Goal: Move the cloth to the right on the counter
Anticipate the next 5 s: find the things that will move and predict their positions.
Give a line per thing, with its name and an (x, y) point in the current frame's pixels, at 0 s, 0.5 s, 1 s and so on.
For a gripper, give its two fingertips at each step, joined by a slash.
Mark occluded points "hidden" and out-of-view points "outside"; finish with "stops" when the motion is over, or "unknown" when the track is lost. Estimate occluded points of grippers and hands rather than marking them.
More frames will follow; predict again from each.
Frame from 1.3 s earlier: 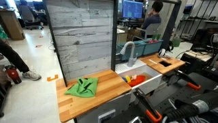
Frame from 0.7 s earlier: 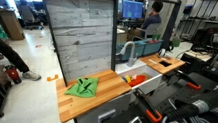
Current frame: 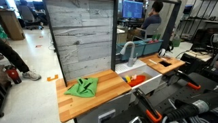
gripper: outside outside (175, 15)/(154, 15) (140, 47)/(121, 48) (117, 64)/(99, 65) (103, 70)/(86, 70) (101, 73)/(85, 73) (102, 77)/(87, 77) (102, 80)/(88, 80) (100, 82)/(89, 82) (96, 83)/(93, 83)

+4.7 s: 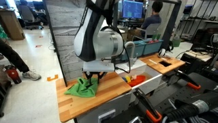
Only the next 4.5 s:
green cloth: (83, 87) (84, 87) (84, 87) (84, 87) (85, 87) (95, 84) (104, 84) (108, 84) stops
gripper: (98, 83)/(90, 83) (94, 83)/(94, 83) (93, 83)/(93, 83) (92, 82)/(92, 82) (100, 76)/(100, 76) (114, 70)/(114, 70) (127, 73)/(127, 73) (133, 77)/(132, 78) (136, 75)/(129, 80) (134, 71)/(122, 77)

